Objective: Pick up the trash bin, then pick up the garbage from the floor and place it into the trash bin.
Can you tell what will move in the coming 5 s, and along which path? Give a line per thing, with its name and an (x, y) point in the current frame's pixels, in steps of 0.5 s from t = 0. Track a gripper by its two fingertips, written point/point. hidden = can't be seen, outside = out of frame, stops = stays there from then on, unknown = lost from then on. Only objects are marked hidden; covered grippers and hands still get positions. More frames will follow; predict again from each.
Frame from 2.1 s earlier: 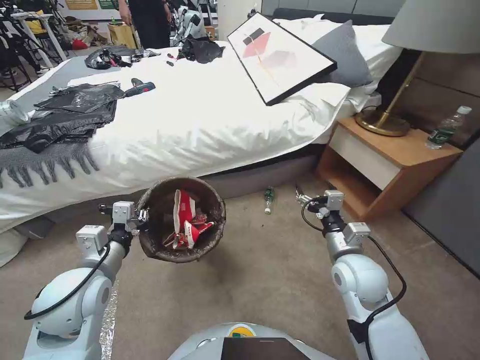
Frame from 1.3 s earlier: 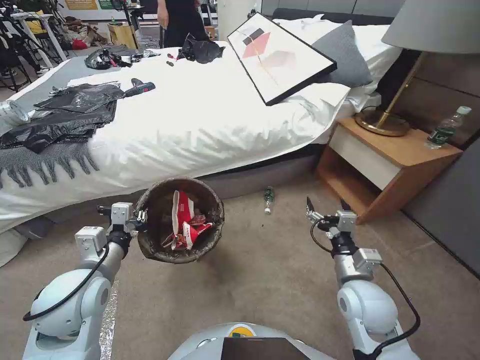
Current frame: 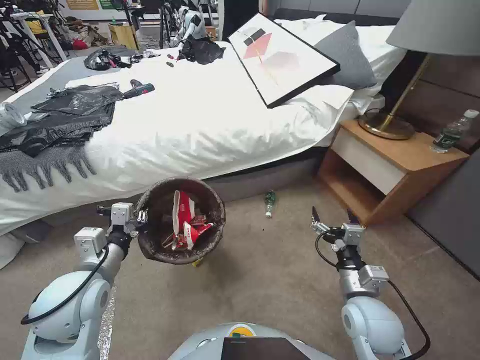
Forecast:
plastic bottle with green label: (269, 203) (270, 208) (271, 212) (272, 216) stops
yellow snack wrapper: (202, 250) (201, 258) (201, 265) (201, 270) stops
robot's right gripper: (347, 210)/(314, 208) (346, 211)/(313, 208) (345, 211)/(312, 209) (343, 211)/(311, 209) (329, 210)/(299, 209) (301, 203)/(276, 204) (289, 206)/(267, 206) (287, 213)/(266, 212) (283, 218)/(263, 217) (282, 225)/(262, 223) (280, 221)/(262, 218)

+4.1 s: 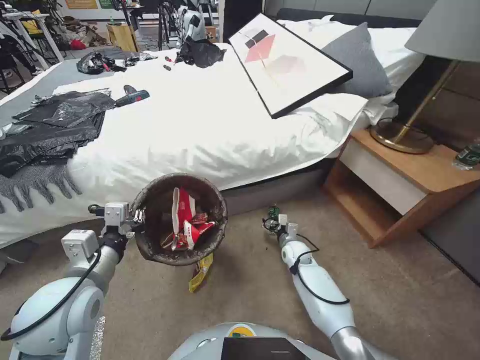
plastic bottle with green label: (273, 218) (273, 218) (273, 218) (273, 218) (273, 218) (273, 218) (276, 215) (287, 208) (290, 197) (281, 183) (249, 175)
robot's right gripper: (282, 220)/(262, 219) (282, 224)/(263, 222) (280, 221)/(262, 218) (280, 222)/(262, 218) (278, 223)/(262, 220) (273, 221)/(266, 220) (276, 220)/(270, 219) (288, 209)/(281, 209) (294, 210)/(286, 210) (285, 183)/(277, 186) (254, 174)/(247, 180)

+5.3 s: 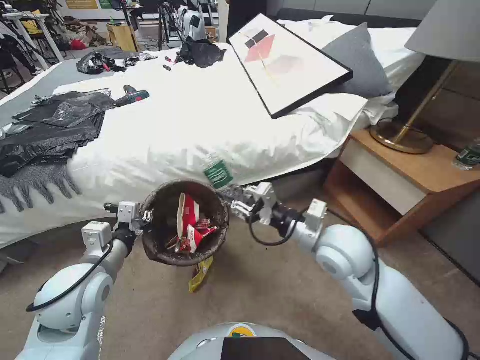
plastic bottle with green label: (222, 180) (197, 197) (193, 200) (187, 202) (179, 231) (178, 239) stops
yellow snack wrapper: (201, 273) (201, 273) (201, 273) (201, 273) (201, 273) (201, 273) (201, 273) (201, 273) (201, 273) (207, 270) (220, 266)
robot's right gripper: (222, 189)/(215, 197) (203, 205)/(196, 213) (199, 208)/(191, 216) (197, 208)/(184, 221) (202, 201)/(177, 225) (205, 191)/(179, 213) (250, 164)/(221, 176) (290, 177)/(259, 184) (324, 188)/(290, 190) (328, 194)/(295, 195) (328, 194)/(294, 195)

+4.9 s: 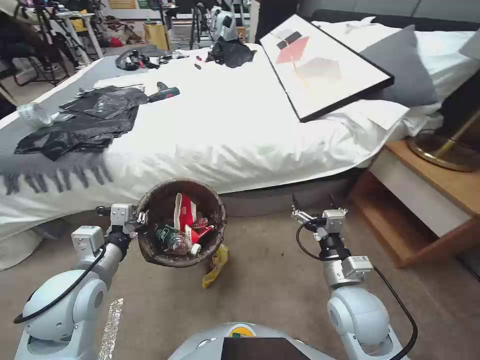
yellow snack wrapper: (216, 266) (235, 263) (251, 263) (259, 265) (265, 266) stops
robot's right gripper: (328, 194)/(294, 195) (326, 194)/(293, 195) (327, 195)/(294, 196) (325, 199)/(293, 199) (309, 207)/(280, 206) (288, 222)/(264, 218) (285, 237)/(262, 231) (285, 251)/(263, 244) (284, 257)/(263, 249) (284, 260)/(263, 252) (283, 261)/(263, 253)

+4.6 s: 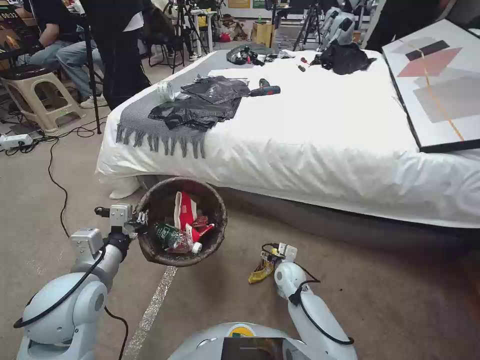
yellow snack wrapper: (265, 266) (265, 266) (265, 266) (265, 266) (263, 267) (262, 268) (267, 251) (261, 211) (245, 196) (213, 207) (180, 218)
robot's right gripper: (284, 260)/(263, 252) (283, 261)/(263, 253) (283, 263)/(263, 255) (281, 264)/(263, 256) (278, 264)/(267, 259) (273, 258)/(272, 258) (280, 232)/(280, 232) (268, 187)/(267, 187) (244, 165)/(244, 165) (194, 169)/(194, 169) (165, 193)/(165, 193)

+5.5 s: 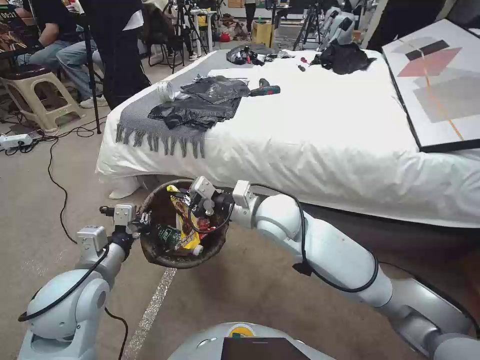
robot's right gripper: (170, 193)/(170, 194) (174, 182)/(162, 199) (189, 172)/(167, 201) (202, 158)/(177, 185) (256, 155)/(227, 169) (296, 180)/(263, 186) (327, 194)/(292, 196) (334, 198)/(299, 199) (334, 199)/(299, 199) (333, 200)/(298, 200) (330, 200)/(295, 201)

